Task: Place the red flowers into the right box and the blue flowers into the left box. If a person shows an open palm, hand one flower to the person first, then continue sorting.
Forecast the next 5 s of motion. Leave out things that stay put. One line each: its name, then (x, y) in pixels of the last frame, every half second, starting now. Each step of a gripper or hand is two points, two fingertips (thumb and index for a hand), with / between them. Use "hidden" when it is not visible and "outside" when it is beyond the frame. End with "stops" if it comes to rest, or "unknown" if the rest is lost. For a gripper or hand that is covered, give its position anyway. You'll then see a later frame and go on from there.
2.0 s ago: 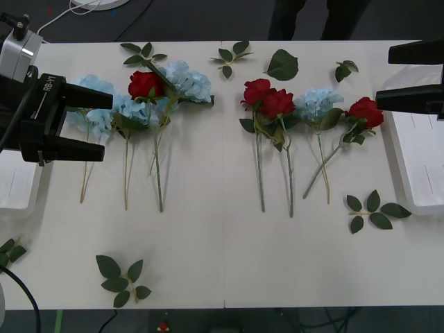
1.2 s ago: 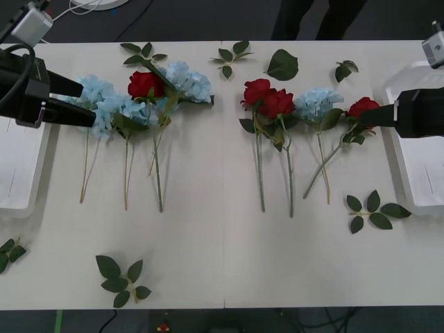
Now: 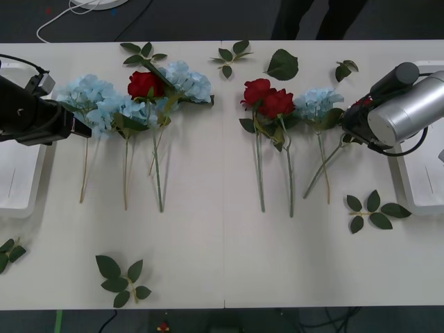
red rose: (352, 135) (351, 135) (352, 135) (351, 133) (360, 121) hidden hidden (430, 126) (435, 123) hidden (436, 123)
blue hydrangea: (85, 123) (85, 123) (85, 123) (85, 123) (85, 121) (84, 115) (73, 56) (17, 10) hidden (1, 95) (2, 97)
green leaf sprig: (375, 212) (375, 212) (386, 212) (395, 213) stops
robot's left gripper: (88, 133)/(54, 141) (79, 133)/(45, 140) (103, 137)/(70, 142) (108, 140)/(75, 145) (91, 148)/(85, 148) (88, 139)/(88, 139) (74, 80)/(74, 80) outside outside outside outside
robot's right gripper: (342, 123)/(374, 142) (336, 129)/(365, 146) (346, 135)/(349, 137) (347, 135)/(347, 135) (396, 101)/(396, 101) outside outside outside outside (373, 132)/(412, 119) (322, 129)/(357, 122)

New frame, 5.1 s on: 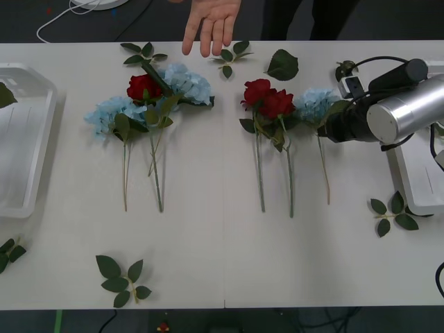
blue hydrangea: (3, 97) (3, 97) (3, 97) (3, 97) (3, 97) (3, 98) (3, 98) (4, 99) (7, 113) (8, 123) (8, 123)
blue hydrangea: (322, 130) (314, 133) (307, 133) (305, 133) (304, 133) (305, 133) (311, 133) (307, 113) (336, 50) (329, 15) (309, 10)
human hand: (171, 0)/(185, 53) (173, 0)/(189, 54) (176, 2)/(194, 56) (179, 1)/(195, 54) (182, 0)/(196, 52) (185, 0)/(198, 52) (185, 0)/(198, 52) (185, 0)/(198, 51) (184, 0)/(199, 52) (233, 20)/(236, 59) (288, 30)/(280, 50)
robot's right gripper: (321, 131)/(356, 125) (311, 140)/(343, 133) (302, 139)/(334, 134) (294, 139)/(326, 134) (292, 137)/(325, 136) (292, 140)/(318, 141) (307, 141)/(307, 141) (303, 122)/(303, 122) (339, 49)/(340, 49) outside outside

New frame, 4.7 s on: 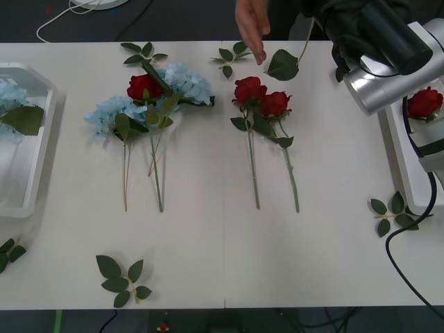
blue hydrangea: (316, 7) (305, 13) (294, 13) hidden hidden hidden hidden hidden hidden hidden hidden
red rose: (280, 135) (280, 135) (280, 135) (280, 135) (280, 135) (280, 135) (281, 135) (286, 135) (291, 135) (302, 132) (360, 108)
human hand: (266, 33)/(260, 63) (303, 29)/(294, 41) (300, 25)/(291, 35) outside outside outside outside outside outside outside outside
robot's left gripper: outside outside outside outside outside outside outside (18, 78)/(18, 78) (113, 114)/(113, 113) (106, 127)/(106, 127) (94, 135)/(94, 135)
robot's right gripper: outside outside outside outside/(331, 1) (315, 83)/(356, 86) (315, 131)/(354, 127) (292, 129)/(328, 127) (279, 126)/(312, 122) (285, 126)/(301, 124) (292, 124)/(292, 124) (352, 98)/(352, 98)

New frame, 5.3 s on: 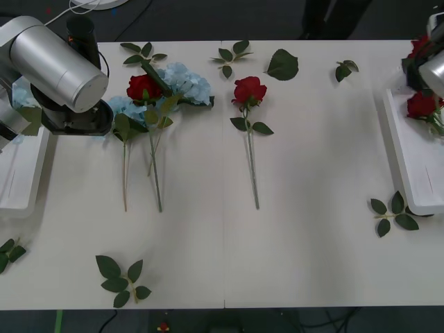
red rose: (250, 127) (250, 127) (250, 127) (250, 127) (250, 127) (250, 127) (250, 127) (250, 127) (249, 127) (255, 116) (280, 65)
human hand: outside outside outside outside outside outside (163, 0)/(168, 37) (166, 0)/(171, 37) (170, 0)/(177, 37) (179, 2)/(185, 38) (209, 12)/(206, 44)
robot's left gripper: (95, 131)/(75, 130) (115, 152)/(77, 153) (143, 153)/(110, 157) (151, 153)/(119, 158) (146, 153)/(113, 158) (136, 161)/(103, 164) (131, 169)/(99, 172) stops
robot's right gripper: (433, 75)/(433, 75) outside outside outside (348, 84)/(388, 83) (266, 101)/(301, 99) (236, 118)/(270, 115) (232, 126)/(265, 124) (247, 126)/(254, 126) (248, 123)/(248, 123) (272, 57)/(273, 57)

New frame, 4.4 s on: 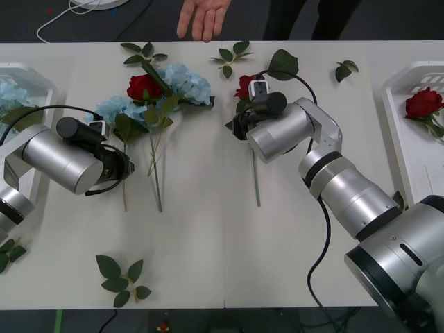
red rose: (250, 126) (275, 75) (300, 24) (306, 7) (304, 6) (301, 6) hidden hidden hidden hidden hidden
human hand: (173, 0)/(180, 37) (203, 10)/(202, 42) (233, 21)/(224, 48) (294, 26)/(276, 52) (311, 26)/(305, 38) (309, 24)/(302, 37) outside outside outside outside outside
robot's left gripper: (131, 167)/(99, 171) (131, 167)/(99, 171) (131, 167)/(99, 171) (131, 167)/(99, 171) (131, 167)/(99, 171) (131, 167)/(99, 171) (131, 167)/(99, 171) (131, 167)/(99, 171) (131, 168)/(100, 171) (116, 169)/(115, 169) (117, 170)/(117, 170)
robot's right gripper: (249, 124)/(249, 124) (264, 72)/(264, 72) outside outside outside outside outside outside (321, 29)/(361, 10) (374, 104)/(396, 72) (390, 139)/(400, 94)

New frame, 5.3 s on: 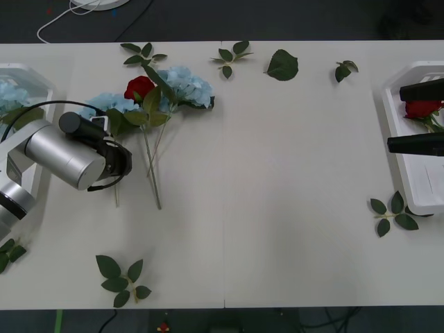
blue hydrangea: (111, 134) (69, 83) hidden hidden hidden hidden (10, 123) stops
robot's left gripper: (117, 164)/(117, 164) (65, 118)/(65, 118) outside outside outside outside outside outside (10, 78)/outside (77, 97)/(41, 117) (130, 125)/(93, 133)

